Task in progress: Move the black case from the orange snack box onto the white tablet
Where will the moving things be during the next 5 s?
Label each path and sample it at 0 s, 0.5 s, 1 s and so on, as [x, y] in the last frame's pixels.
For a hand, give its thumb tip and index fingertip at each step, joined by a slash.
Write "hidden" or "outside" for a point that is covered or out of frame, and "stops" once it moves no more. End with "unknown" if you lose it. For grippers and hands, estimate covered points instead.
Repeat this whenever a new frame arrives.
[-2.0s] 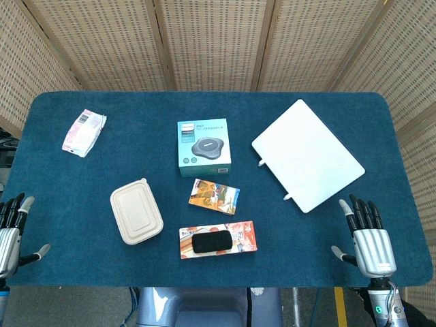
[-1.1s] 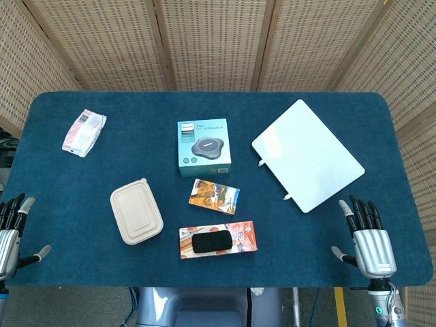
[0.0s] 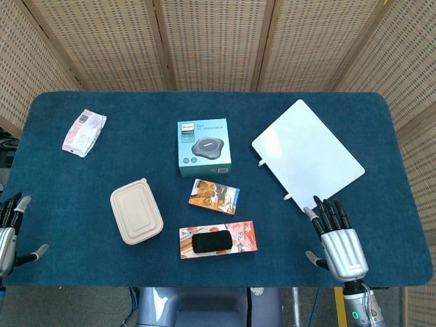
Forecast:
left robot hand: [47, 245]/[30, 197] [46, 245]/[27, 196] [46, 244]/[27, 196] [45, 244]/[26, 196] [45, 243]/[25, 195] [44, 243]/[24, 195] [44, 243]/[24, 194] [43, 242]/[23, 194] stops
right robot hand: [307, 252]/[305, 208] [278, 262]/[269, 219] [269, 269]/[259, 225] [263, 272]/[253, 233] [260, 270]/[249, 232] [259, 267]/[247, 231] [253, 265]/[246, 232] [247, 264]/[240, 232] [241, 262]/[232, 230] [235, 261]/[224, 228] [230, 261]/[221, 228]

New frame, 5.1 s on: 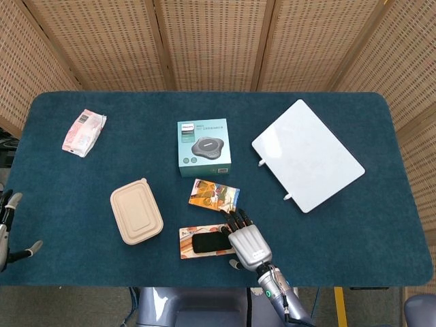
black case: [212, 241] [212, 241] [212, 241] [212, 241] [213, 243] [215, 239] [222, 228] [240, 212] [264, 196] [286, 182] [298, 169]
left robot hand: [42, 241]/[20, 193] [38, 240]/[16, 193] [35, 238]/[10, 191] [34, 236]/[9, 189] [34, 237]/[9, 190] [34, 237]/[10, 190] [35, 237]/[11, 190] [36, 238]/[11, 190] [38, 238]/[14, 191] [41, 239]/[19, 192] [44, 239]/[24, 192]
right robot hand: [230, 261]/[221, 228] [227, 258]/[217, 225] [224, 256]/[214, 224] [223, 253]/[213, 223] [223, 253]/[214, 225] [226, 249]/[217, 221] [234, 240]/[226, 211] [250, 224]/[246, 196] [270, 208]/[272, 182] [291, 195]/[296, 172] [302, 183]/[310, 162]

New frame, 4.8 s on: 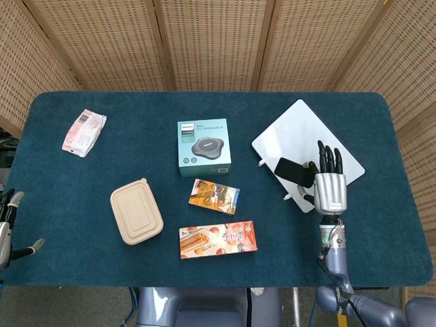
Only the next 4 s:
black case: [294, 172] [303, 165] [306, 163] [310, 162] stops
right robot hand: [299, 186]/[306, 165] [306, 179]/[315, 159] [309, 176]/[318, 156] [313, 175]/[322, 155] [315, 174]/[324, 154] [314, 176]/[324, 155] [312, 178]/[324, 147] [310, 185]/[323, 147] [309, 191]/[321, 151]

